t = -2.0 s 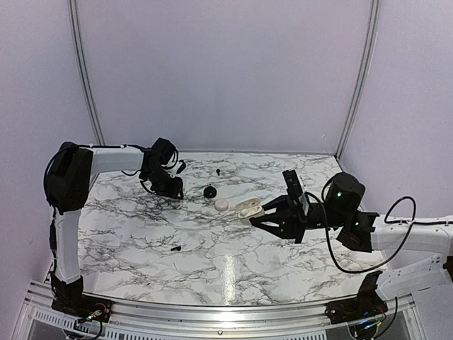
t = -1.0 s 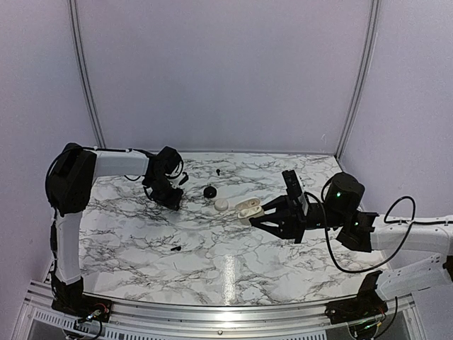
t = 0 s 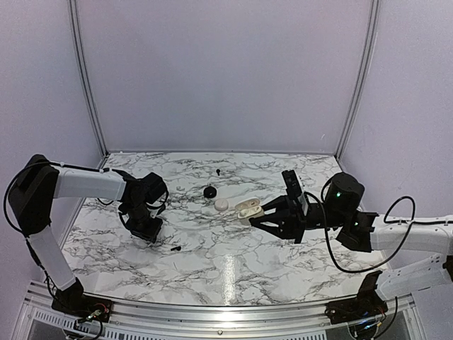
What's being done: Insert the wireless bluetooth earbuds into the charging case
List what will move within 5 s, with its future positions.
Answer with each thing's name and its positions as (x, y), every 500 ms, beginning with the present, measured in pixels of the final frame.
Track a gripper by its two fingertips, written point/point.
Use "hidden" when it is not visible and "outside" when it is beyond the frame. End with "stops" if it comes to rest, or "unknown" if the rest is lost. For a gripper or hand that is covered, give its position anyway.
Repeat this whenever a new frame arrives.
white charging case: (250, 211) (250, 211) (250, 211) (250, 211) (244, 206) (237, 200) (236, 195) (236, 190) (236, 187) (237, 186) (238, 184)
white earbud: (151, 242) (151, 242) (151, 242) (151, 242) (173, 213) (196, 180) (217, 176) (238, 181) (243, 182) stops
robot's left gripper: (147, 239)/(154, 241) (148, 236)/(155, 239) (148, 238)/(155, 242) (150, 238)/(154, 241) (156, 197)/(161, 198) (186, 156)/(190, 160) (224, 167)/(229, 171) (236, 172)/(242, 176) (239, 171)/(244, 175) (239, 170)/(245, 174) (240, 168)/(246, 172)
robot's right gripper: (252, 222)/(251, 215) (252, 222)/(251, 215) (252, 222)/(251, 215) (252, 222)/(251, 215) (249, 219)/(249, 211) (237, 212)/(238, 204) (232, 199)/(235, 192) (232, 194)/(235, 187) stops

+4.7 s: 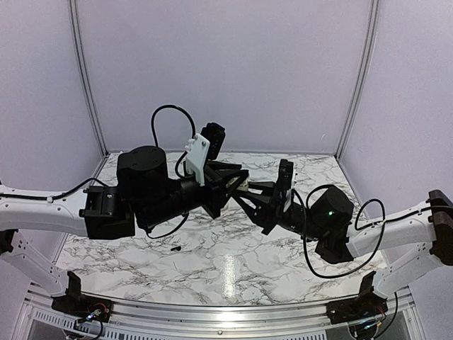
white charging case: (238, 185) (239, 183) (241, 180) (249, 176) (258, 180) (260, 187) (259, 189) (259, 190) (259, 190) (261, 189) (265, 185)
white earbud: (245, 179) (245, 178) (245, 177) (248, 174) (254, 179) (257, 185) (255, 187) (255, 188) (255, 188) (257, 186) (261, 183)
robot's left gripper: (240, 169)/(246, 173) (240, 168)/(246, 171) (238, 165)/(245, 170) (237, 165)/(243, 169) (179, 151)/(197, 157) (123, 252)/(139, 248) (105, 276)/(116, 268) (105, 286)/(115, 280) (114, 281)/(119, 279) (156, 241)/(160, 238) (173, 230)/(176, 227)
robot's right gripper: (233, 192)/(236, 185) (234, 191)/(237, 184) (235, 190)/(239, 183) (236, 189)/(240, 182) (258, 193)/(262, 189) (257, 197)/(261, 193) (257, 197)/(261, 193) (257, 197)/(261, 193) (257, 197)/(261, 193) (258, 197)/(262, 193) (264, 193)/(268, 189)

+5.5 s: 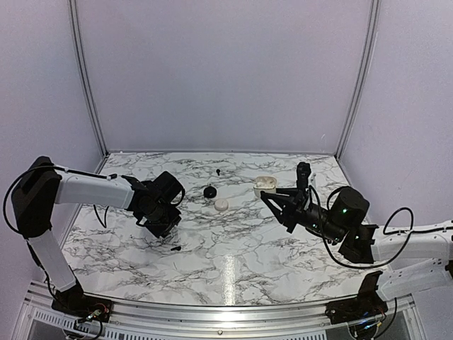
robot's left gripper: (168, 232)/(175, 224) (169, 211)/(183, 205) (167, 202)/(177, 214) (164, 215)/(169, 229) (167, 216)/(170, 228) (168, 216)/(172, 229) (169, 221)/(172, 233) (168, 226)/(171, 236) (173, 212)/(178, 221) (177, 218)/(180, 226) (170, 222)/(172, 226)

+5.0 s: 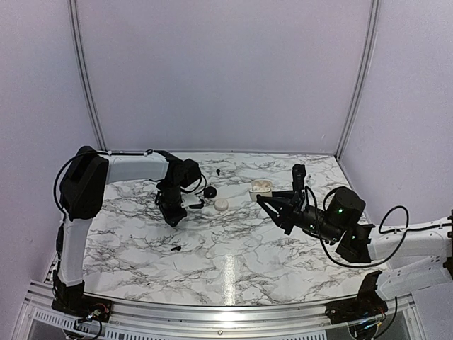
white charging case: (261, 191) (261, 191) (261, 191) (260, 188) (253, 190) (249, 190) (248, 187) stops
white earbud: (257, 188) (257, 188) (257, 188) (256, 186) (249, 189) hidden hidden hidden hidden hidden (241, 183)
white earbud: (173, 226) (172, 224) (172, 222) (196, 194) (237, 186) (257, 188) (257, 185) hidden hidden hidden (254, 183)
robot's left gripper: (170, 222)/(173, 226) (168, 224)/(170, 228) (169, 223)/(170, 226) (190, 176)/(192, 180) (238, 185)/(240, 190) (254, 182)/(256, 187) (254, 176)/(257, 182) (255, 175)/(258, 181) (255, 173)/(258, 179) (256, 175)/(260, 184) (252, 173)/(259, 186)
robot's right gripper: (259, 198)/(263, 194) (259, 198)/(263, 194) (259, 198)/(263, 194) (259, 197)/(262, 192) (250, 199)/(254, 192) (246, 199)/(249, 191) (244, 195)/(247, 187) (242, 194)/(245, 187) (243, 193)/(246, 186) (244, 195)/(246, 188) (243, 198)/(245, 190)

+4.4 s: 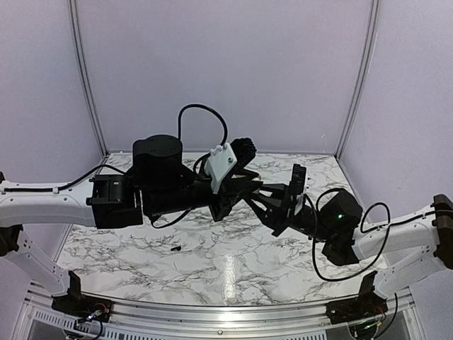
white charging case: (248, 186) (248, 186) (247, 186) (247, 186) (246, 187) (245, 190) (244, 192) (244, 193) (244, 195) (244, 197) (244, 200)
white earbud: hidden hidden (241, 184) (241, 185) (241, 185) hidden hidden hidden hidden (239, 195) hidden
white earbud: hidden hidden (254, 184) (253, 185) (253, 186) hidden hidden hidden hidden (249, 195) hidden
robot's left gripper: (256, 176)/(260, 183) (253, 173)/(260, 186) (251, 172)/(261, 195) (247, 172)/(260, 198) (246, 170)/(257, 197) (238, 158)/(255, 187) (237, 163)/(253, 189) (238, 164)/(252, 190) (232, 164)/(246, 190) (232, 162)/(245, 189) (236, 187)/(241, 214)
robot's right gripper: (244, 194)/(246, 187) (243, 198)/(245, 190) (243, 197)/(246, 189) (244, 198)/(246, 191) (244, 199)/(246, 192) (242, 203)/(244, 195) (242, 205)/(243, 197) (242, 207)/(243, 199) (243, 206)/(244, 198) (242, 208)/(243, 200) (242, 211)/(242, 203)

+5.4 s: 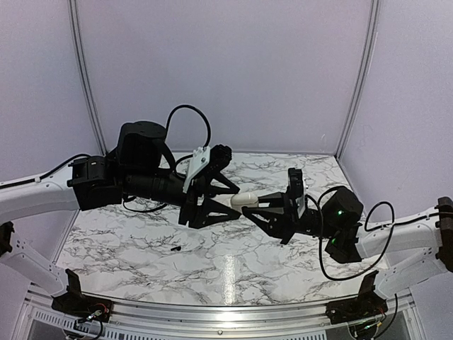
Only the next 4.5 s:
white charging case: (244, 202) (256, 185) (266, 196) (273, 205) (273, 208) stops
robot's left gripper: (238, 193)/(239, 217) (209, 165)/(228, 191) (163, 154)/(190, 158) (156, 160)/(184, 161) (153, 165)/(180, 164) (155, 174)/(181, 174) (170, 177)/(194, 180) (191, 184)/(208, 187) (199, 188)/(216, 192) (203, 191)/(216, 196)
robot's right gripper: (245, 209)/(245, 201) (256, 191)/(258, 187) (269, 201)/(272, 200) (270, 205)/(274, 206) (275, 210)/(280, 211) (277, 206)/(290, 207) (281, 189)/(296, 189) (286, 177)/(304, 175) (285, 178)/(302, 176) (283, 181)/(299, 178)

